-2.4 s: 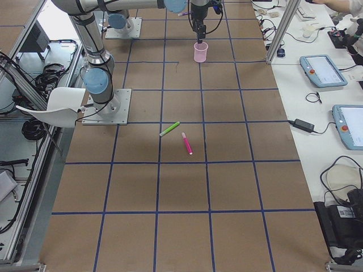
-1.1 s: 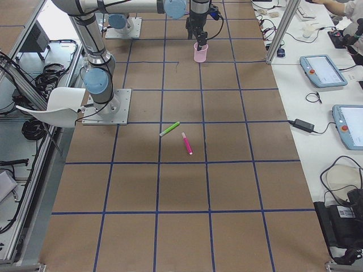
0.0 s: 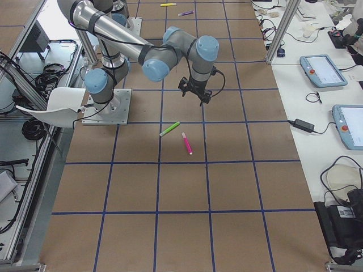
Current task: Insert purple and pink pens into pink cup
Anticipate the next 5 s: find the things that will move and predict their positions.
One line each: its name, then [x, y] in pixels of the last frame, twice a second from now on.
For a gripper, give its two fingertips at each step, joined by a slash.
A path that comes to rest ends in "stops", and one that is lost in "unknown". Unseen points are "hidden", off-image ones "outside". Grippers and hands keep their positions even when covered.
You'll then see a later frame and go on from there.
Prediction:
pink pen: [187, 143] [187, 143] [187, 143] [187, 143] [187, 143] [187, 143] [187, 143] [187, 143] [187, 143] [189, 140] [193, 128]
robot's right gripper: [184, 97]/[200, 105] [181, 131]/[199, 134] [184, 145]/[199, 139] [184, 149]/[197, 141] [181, 150]/[195, 144] [181, 150]/[194, 144] [183, 149]/[192, 145] [184, 148]/[191, 145] [184, 148]/[190, 146] [186, 147]/[189, 146] [190, 138]/[193, 137]

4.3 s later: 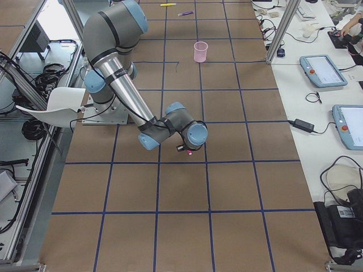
pink pen: [187, 143] [191, 132] [195, 112] [197, 78] [198, 45] [200, 38] [201, 32] [201, 39] [200, 46] [200, 52] [200, 52]
robot's left gripper: outside outside outside/[193, 5] [190, 6]/[193, 11] [190, 9]/[193, 14] [191, 12]/[193, 14] [192, 12]/[192, 13] [199, 5]/[199, 6] [207, 3]/[207, 4] [209, 2]/[210, 3] [215, 6]/[216, 7]
robot's right gripper: [186, 147]/[189, 146] [188, 144]/[191, 143] [197, 112]/[200, 111] [199, 72]/[202, 72] [200, 48]/[202, 48] [203, 37]/[206, 36] [202, 37]/[204, 36] [200, 41]/[202, 40] [197, 43]/[204, 40] [197, 40]/[211, 34] [201, 39]/[217, 36]

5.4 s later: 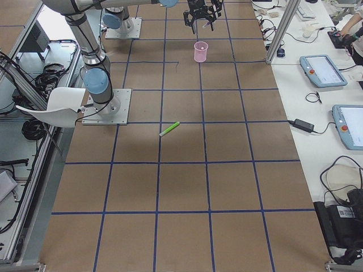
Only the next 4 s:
purple pen: [209, 23] [207, 34] [205, 37] [203, 40] [203, 43] [202, 46] stops
robot's left gripper: [218, 14]/[219, 15] [213, 28]/[214, 29] [212, 31]/[213, 32] [209, 34]/[210, 35] [208, 35]/[209, 36] [207, 31]/[212, 35] [207, 21]/[213, 27] [199, 5]/[202, 13] outside/[193, 1]
robot's right gripper: [196, 33]/[213, 31] [194, 29]/[211, 26] [193, 24]/[207, 25] [191, 23]/[199, 29] [195, 21]/[201, 29] [204, 33]/[207, 43] [205, 30]/[205, 41] [200, 30]/[199, 41] [198, 30]/[199, 41]

